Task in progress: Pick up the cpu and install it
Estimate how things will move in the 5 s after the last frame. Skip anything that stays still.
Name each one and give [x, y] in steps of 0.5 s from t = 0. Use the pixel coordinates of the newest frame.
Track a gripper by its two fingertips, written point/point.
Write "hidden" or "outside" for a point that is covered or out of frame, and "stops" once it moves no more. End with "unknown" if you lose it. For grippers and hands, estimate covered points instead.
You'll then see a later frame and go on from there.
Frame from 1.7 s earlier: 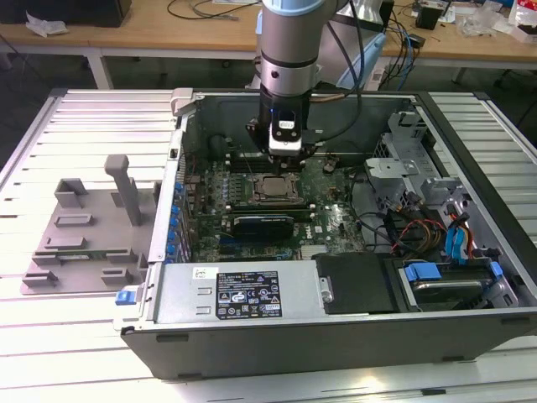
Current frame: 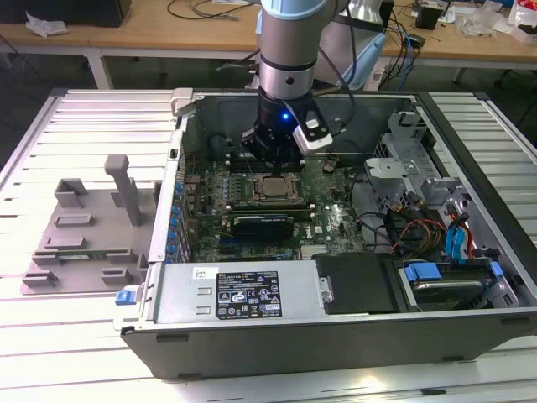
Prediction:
gripper: [275, 177]/[275, 177] [274, 181]/[274, 181] [274, 177]/[274, 177] [274, 177]/[274, 177] [274, 176]/[274, 176] [274, 176]/[274, 176] [275, 169]/[275, 169] [274, 169]/[273, 169] [267, 169]/[266, 169] [257, 169]/[256, 169] [247, 169]/[247, 169]

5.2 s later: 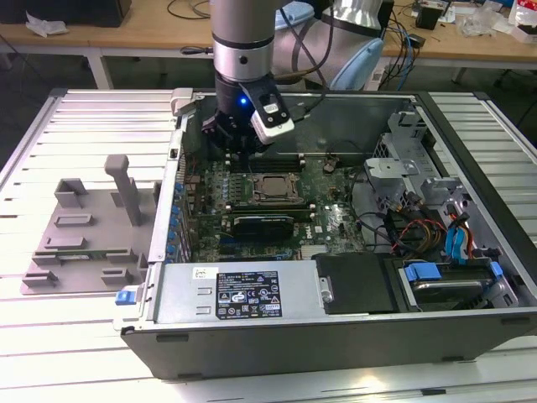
thin metal CPU socket lever: [248, 163] [248, 163] [248, 163] [248, 163] [248, 163] [248, 163] [249, 163] [253, 162] [258, 161] [265, 164] [269, 166]
gripper: [243, 169]/[243, 169] [238, 169]/[238, 169] [238, 163]/[238, 163] [234, 160]/[233, 160] [234, 151]/[233, 151] [235, 152]/[235, 152] [240, 152]/[240, 152] [247, 153]/[247, 153] [254, 154]/[254, 154] [257, 155]/[257, 155] [259, 157]/[259, 157]

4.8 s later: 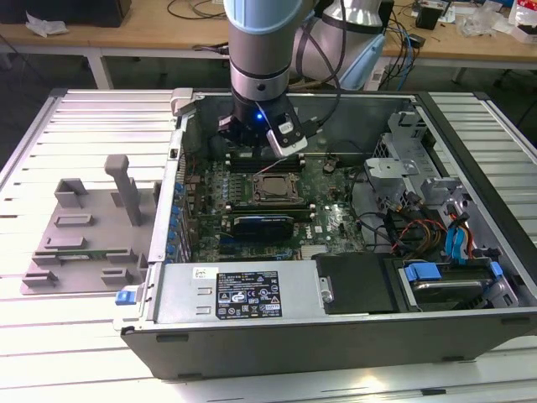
gripper: [257, 156]/[257, 156] [264, 158]/[264, 158] [270, 159]/[269, 159] [273, 162]/[273, 162] [274, 162]/[273, 162] [274, 161]/[273, 161] [274, 162]/[273, 162] [274, 164]/[274, 164] [276, 166]/[275, 166] stops

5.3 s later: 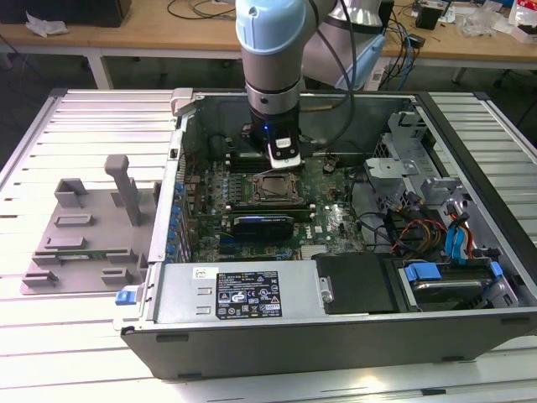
gripper: [278, 166]/[278, 166] [278, 167]/[278, 166] [278, 169]/[278, 169] [279, 172]/[278, 172] [280, 172]/[279, 172] [281, 173]/[280, 173] [281, 171]/[281, 171] [281, 166]/[281, 166] [282, 174]/[281, 174] [281, 176]/[281, 176] [281, 182]/[280, 182]

